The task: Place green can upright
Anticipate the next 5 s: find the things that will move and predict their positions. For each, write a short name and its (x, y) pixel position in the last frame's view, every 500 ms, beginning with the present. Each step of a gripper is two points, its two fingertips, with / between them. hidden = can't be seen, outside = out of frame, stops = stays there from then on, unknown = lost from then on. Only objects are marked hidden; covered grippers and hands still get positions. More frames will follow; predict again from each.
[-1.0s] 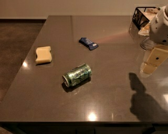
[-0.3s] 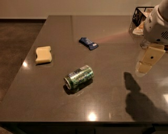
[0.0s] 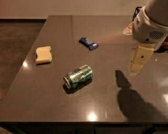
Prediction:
green can: (78, 77) (78, 76) (78, 76) (78, 77) (78, 77) (79, 77) (79, 77) (81, 71) (83, 62) (85, 56) (86, 55)
robot gripper: (132, 74)/(124, 32) (118, 75)/(106, 36) (103, 79)/(86, 41) (90, 85)/(70, 48) (83, 91)/(62, 58) (82, 93)/(64, 65) (79, 90)/(70, 74) (79, 81)/(73, 66) (80, 71)/(75, 57) (80, 64)/(78, 51) (79, 59)/(79, 48)

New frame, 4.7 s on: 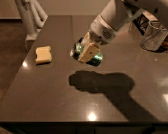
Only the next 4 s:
green can: (86, 55) (86, 55) (86, 56) (84, 57) (84, 59) (86, 60) (88, 61) (89, 63) (90, 65)
robot gripper: (80, 61)/(78, 49) (79, 58)/(79, 48) (77, 56)/(80, 48) (77, 58)/(80, 50) (77, 60)/(81, 52) (79, 61)/(83, 53) (82, 62)/(87, 54) (83, 68)/(90, 51) (83, 74)/(94, 47)

